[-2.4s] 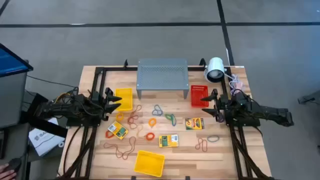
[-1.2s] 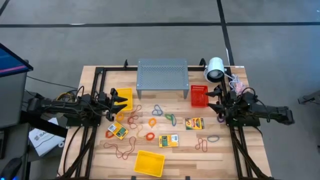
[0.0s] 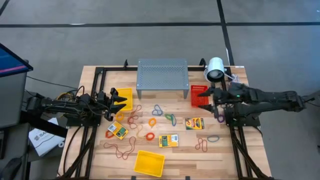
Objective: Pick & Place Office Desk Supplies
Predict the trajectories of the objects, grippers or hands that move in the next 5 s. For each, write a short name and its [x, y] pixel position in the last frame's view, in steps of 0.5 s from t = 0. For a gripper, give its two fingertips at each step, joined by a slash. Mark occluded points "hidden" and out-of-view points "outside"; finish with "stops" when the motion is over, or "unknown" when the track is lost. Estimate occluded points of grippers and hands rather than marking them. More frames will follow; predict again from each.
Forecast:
robot's left gripper: [128, 100]/[127, 105] [128, 102]/[127, 107] [129, 103]/[128, 108] [130, 105]/[129, 110] [130, 105]/[128, 110] [129, 108]/[127, 113] stops
robot's right gripper: [196, 107]/[196, 97] [203, 117]/[205, 108] [212, 120]/[216, 112] [218, 122]/[223, 115] [217, 124]/[222, 117] [216, 126]/[220, 119] [211, 130]/[217, 123] [216, 129]/[223, 122] [216, 127]/[219, 123] [215, 127]/[217, 125] [216, 125]/[219, 121]

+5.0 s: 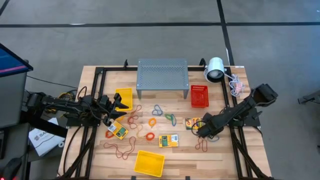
robot's right gripper: [216, 125]/[219, 121] [221, 119]/[223, 116] [217, 121]/[219, 118] [208, 125]/[210, 121] [203, 132]/[204, 128] [202, 138]/[203, 133] [203, 136]/[204, 131] [202, 133]/[203, 128] [203, 133]/[204, 128] [203, 134]/[204, 129] [202, 132]/[203, 132]

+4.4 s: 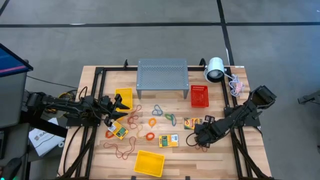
purple hair tie: hidden hidden hidden hidden [183, 136] [172, 146] [160, 156] [158, 158] [159, 158] hidden hidden
large yellow tray: [150, 163] [150, 163] [150, 163] [150, 163] [150, 163] [150, 163] [150, 163] [150, 163] [150, 163] [154, 161] [159, 159]
robot's left gripper: [130, 109]/[128, 114] [130, 109]/[128, 114] [130, 109]/[128, 114] [130, 109]/[128, 114] [130, 111]/[128, 116] [129, 116]/[126, 121] [130, 117]/[127, 122] stops
robot's right gripper: [203, 133]/[204, 129] [203, 132]/[203, 132] [200, 130]/[200, 130] [194, 131]/[194, 131] [181, 139]/[181, 139] [169, 150]/[169, 149] [160, 160]/[160, 160] [158, 165]/[158, 164] [159, 163]/[159, 163] [164, 159]/[164, 159] [169, 157]/[169, 157]

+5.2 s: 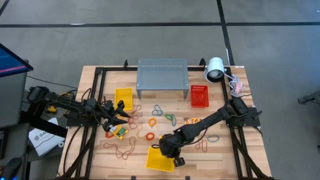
robot's left gripper: [131, 117]/[128, 122] [131, 118]/[128, 122] [131, 118]/[128, 122] [130, 118]/[128, 123] [135, 115]/[134, 120] [143, 109]/[143, 114] [151, 108]/[151, 113] stops
robot's right gripper: [168, 158]/[168, 157] [168, 160]/[167, 158] [167, 160]/[165, 155] [168, 146]/[166, 139] [172, 123]/[172, 117] [167, 118]/[168, 112] [169, 126]/[170, 119] [171, 125]/[172, 119] [170, 128]/[171, 122] [172, 126]/[174, 121] [172, 126]/[173, 120]

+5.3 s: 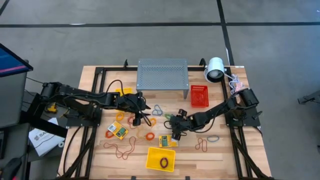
blue hair tie: hidden hidden hidden hidden hidden [182, 115] [193, 110] [200, 107] [200, 104] [200, 96] hidden
robot's left gripper: [150, 109]/[150, 114] [150, 109]/[150, 114] [150, 109]/[150, 114] [150, 109]/[150, 114] [150, 109]/[150, 114] [151, 113]/[150, 118] [141, 110]/[139, 116] stops
robot's right gripper: [170, 127]/[172, 122] [170, 127]/[171, 124] [170, 125]/[171, 125] [171, 122]/[171, 122] [174, 120]/[174, 120] [185, 116]/[185, 116] [199, 110]/[199, 110] [202, 108]/[202, 108] [201, 103]/[201, 103] [203, 95]/[203, 95] [200, 95]/[200, 95]

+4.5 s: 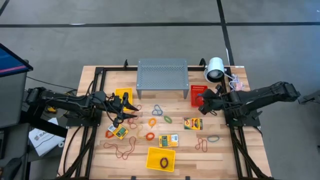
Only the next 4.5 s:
robot's right gripper: [203, 95]/[203, 95] [200, 95]/[200, 95] [197, 100]/[197, 100] [195, 100]/[197, 96] [194, 101]/[197, 95] [191, 102]/[194, 96] [180, 113]/[181, 105] [169, 115]/[170, 107] [166, 113]/[166, 105] [163, 118]/[162, 111]

